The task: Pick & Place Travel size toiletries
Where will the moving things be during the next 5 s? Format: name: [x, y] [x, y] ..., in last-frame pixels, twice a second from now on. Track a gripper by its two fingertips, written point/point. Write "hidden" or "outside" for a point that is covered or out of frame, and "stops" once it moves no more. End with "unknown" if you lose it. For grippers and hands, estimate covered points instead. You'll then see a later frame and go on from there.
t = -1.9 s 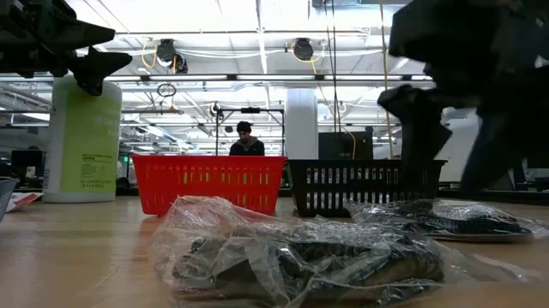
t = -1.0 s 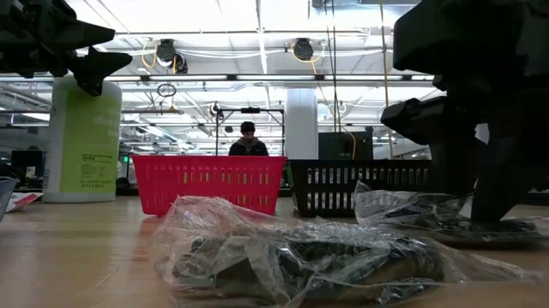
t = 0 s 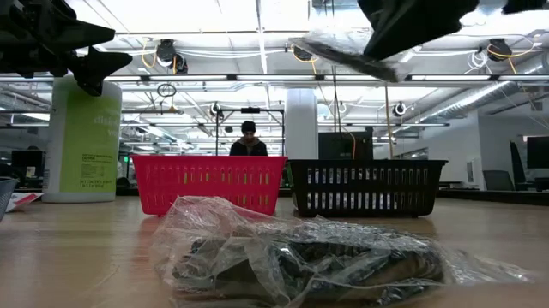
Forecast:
small black cable in plastic bag: [347, 55] [349, 124] [355, 165] [360, 177] [360, 178] [360, 178] [360, 178] [360, 178] [360, 178] [360, 178] hidden
large black cable in plastic bag: [311, 260] [311, 260] [311, 260] [311, 260] [311, 260] [311, 260] [311, 260] [311, 260] [306, 253] [311, 224] [338, 176]
robot's right gripper: [377, 55]/[377, 55] [373, 126]/[373, 126] [379, 132]/[379, 131] [374, 123]/[369, 122] outside/[365, 6] outside outside/[427, 8] [474, 36]/[395, 64] [454, 212]/[369, 198] [433, 225]/[388, 215] [430, 183]/[428, 183]

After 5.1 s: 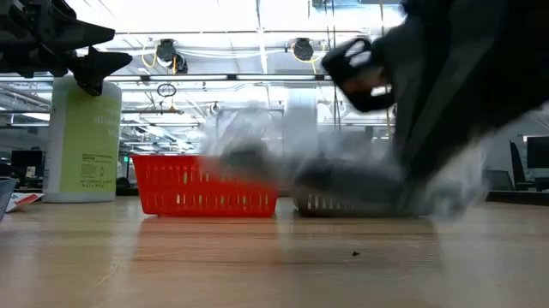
small black cable in plastic bag: hidden [360, 178] [360, 178] [360, 180] [360, 181] [360, 181] [360, 181] [362, 189] [362, 195] [365, 195] [367, 195]
large black cable in plastic bag: [343, 166] [345, 40] [362, 135] [370, 152] [369, 153] [368, 154] [367, 155] [369, 168] [370, 178] [372, 180] [374, 179]
robot's right gripper: [435, 145]/[435, 145] [391, 49]/[390, 49] [390, 132]/[390, 132] [402, 143]/[402, 143] [404, 140]/[396, 140] [387, 100]/[377, 102] [359, 100]/[359, 100] [369, 160]/[369, 160] [375, 174]/[375, 174] [370, 159]/[370, 159] [360, 99]/[360, 99]

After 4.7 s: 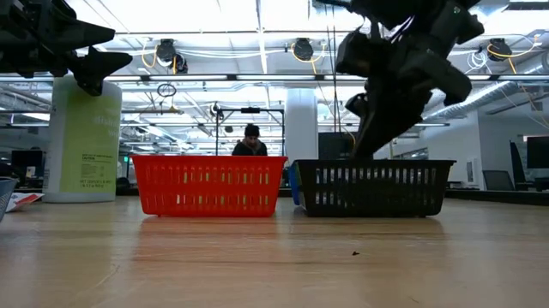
robot's left gripper: [132, 57]/[116, 35] [132, 57]/[116, 35] [132, 57]/[116, 35] [132, 57]/[116, 35] [132, 57]/[116, 35] [132, 57]/[116, 35] [132, 57]/[116, 35] [132, 53]/[116, 31] [131, 57]/[113, 29] [130, 62]/[112, 30] [65, 112]/[66, 90]
robot's right gripper: [366, 142]/[366, 142] [362, 65]/[362, 65] [419, 36]/[419, 36] [447, 16]/[447, 16] [465, 29]/[465, 29] [451, 64]/[451, 64] stops

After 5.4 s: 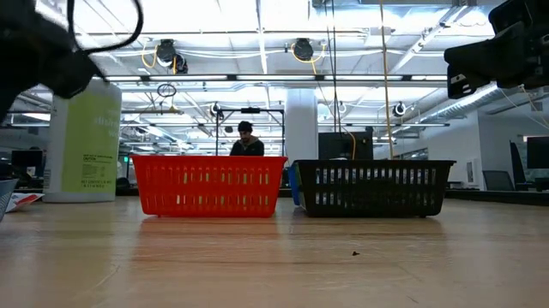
white and purple tube: hidden hidden hidden hidden [37, 199] [31, 202] stops
red and white toothpaste tube: [19, 201] [19, 201] [17, 201] [55, 200] [94, 199] [101, 198] stops
robot's left gripper: outside outside outside [53, 188]/[63, 185] [49, 194]/[61, 191] [11, 207]/[36, 202] outside/[30, 184] outside/[52, 194] outside/[45, 219] outside/[29, 219] [4, 219]/[22, 219]

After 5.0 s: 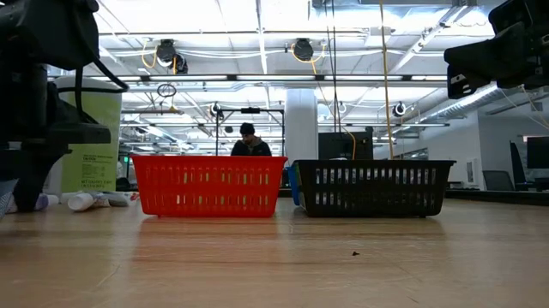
white and purple tube: [28, 202] [65, 172] [136, 120] [214, 106] [227, 145] hidden hidden hidden hidden hidden hidden
white tube with wide cap: [91, 201] [91, 201] [91, 201] [91, 201] [91, 201] [91, 201] [91, 201] [91, 201] [91, 201] [84, 201] [75, 202]
robot's left gripper: [4, 219]/[22, 219] [53, 182]/[67, 181] [150, 121]/[159, 117] [223, 111]/[231, 106] [230, 153]/[237, 150] [224, 156]/[237, 150] [181, 122]/[201, 114] [128, 126]/[149, 124] [98, 154]/[116, 163] [86, 164]/[104, 177] [65, 189]/[83, 202]

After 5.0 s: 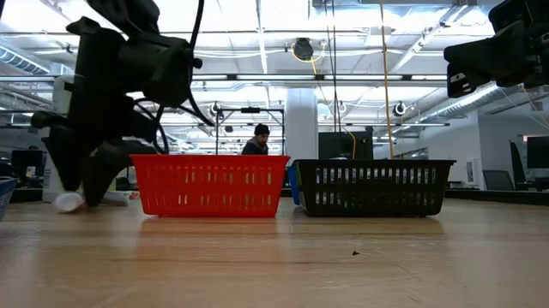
white tube with wide cap: [75, 202] [62, 203] [58, 203] [53, 203] [55, 203] [68, 198] [85, 190] [139, 138] [184, 116] [209, 135] [228, 150]
robot's left gripper: [65, 189]/[83, 202] [58, 184]/[79, 193] [31, 190]/[75, 193] [13, 205]/[60, 211] [29, 204]/[63, 208] [68, 200]/[79, 201] [91, 192]/[92, 192] [135, 152]/[137, 152] [214, 76]/[215, 76] [236, 117]/[237, 117] [228, 155]/[228, 155]

